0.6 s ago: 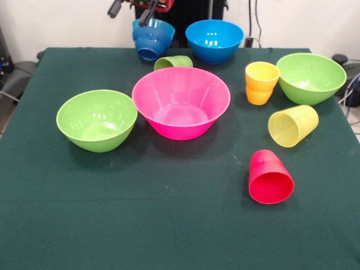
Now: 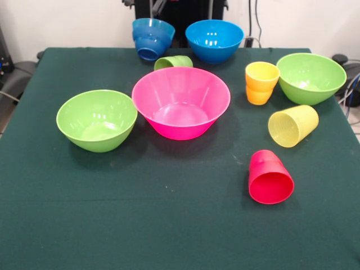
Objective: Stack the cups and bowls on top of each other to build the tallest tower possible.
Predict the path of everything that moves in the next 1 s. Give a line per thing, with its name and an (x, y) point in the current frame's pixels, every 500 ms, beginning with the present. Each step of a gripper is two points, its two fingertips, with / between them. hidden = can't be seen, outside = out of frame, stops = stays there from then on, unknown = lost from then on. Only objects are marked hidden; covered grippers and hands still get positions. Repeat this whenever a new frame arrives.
gripper: (154, 10)/(133, 3) (155, 11)/(134, 3) (163, 18)/(143, 12)

